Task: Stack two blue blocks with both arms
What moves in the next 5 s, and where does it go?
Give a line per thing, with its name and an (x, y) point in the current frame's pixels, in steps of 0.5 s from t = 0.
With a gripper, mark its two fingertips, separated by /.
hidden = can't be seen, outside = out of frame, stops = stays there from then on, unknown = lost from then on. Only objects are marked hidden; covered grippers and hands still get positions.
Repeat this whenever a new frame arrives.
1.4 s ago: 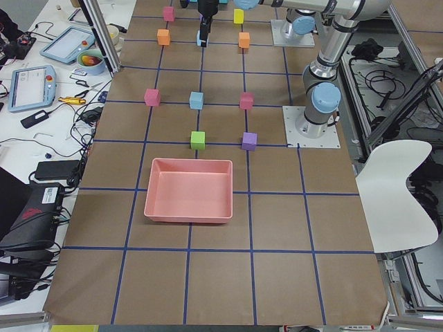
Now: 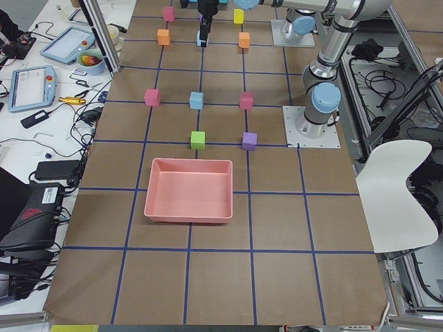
light blue block: (197, 100) (197, 100) (197, 100) (197, 100) (197, 100) (197, 100) (197, 101) (197, 101) (197, 102) (194, 95) (191, 88)
right gripper: (204, 47)/(205, 39) (204, 47)/(205, 39) (202, 52)/(204, 44) (199, 70)/(200, 62) (195, 87)/(197, 80) (192, 96)/(194, 87) (193, 99)/(194, 91) (194, 102)/(195, 95) (195, 105)/(195, 98) (192, 98)/(193, 91) (190, 90)/(190, 83)
left gripper: (183, 8)/(185, 3) (190, 20)/(190, 14) (195, 30)/(195, 23) (198, 35)/(198, 29) (201, 41)/(201, 35) (190, 32)/(191, 25) (187, 39)/(188, 33) (184, 50)/(185, 44) (182, 60)/(183, 54) (180, 48)/(181, 42) (179, 36)/(179, 29)

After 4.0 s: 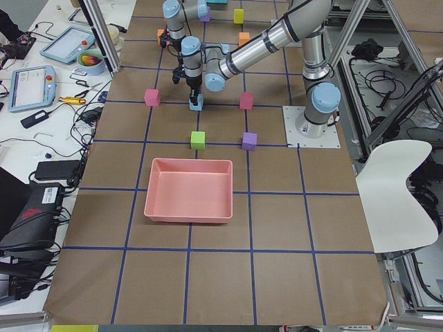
light blue block: (197, 102) (194, 95) (191, 88) (188, 78) (185, 66) (183, 56) stops
right gripper: (195, 105)/(195, 98) (192, 98)/(193, 91) (190, 90)/(190, 83) (188, 81)/(188, 74) (185, 68)/(185, 62) (182, 58)/(183, 52) (184, 58)/(184, 52) (184, 59)/(185, 52) (185, 59)/(185, 52) (185, 60)/(185, 52) (184, 55)/(184, 47)
left gripper: (182, 60)/(183, 54) (180, 48)/(181, 42) (179, 36)/(179, 29) (178, 29)/(179, 22) outside outside outside outside outside outside outside

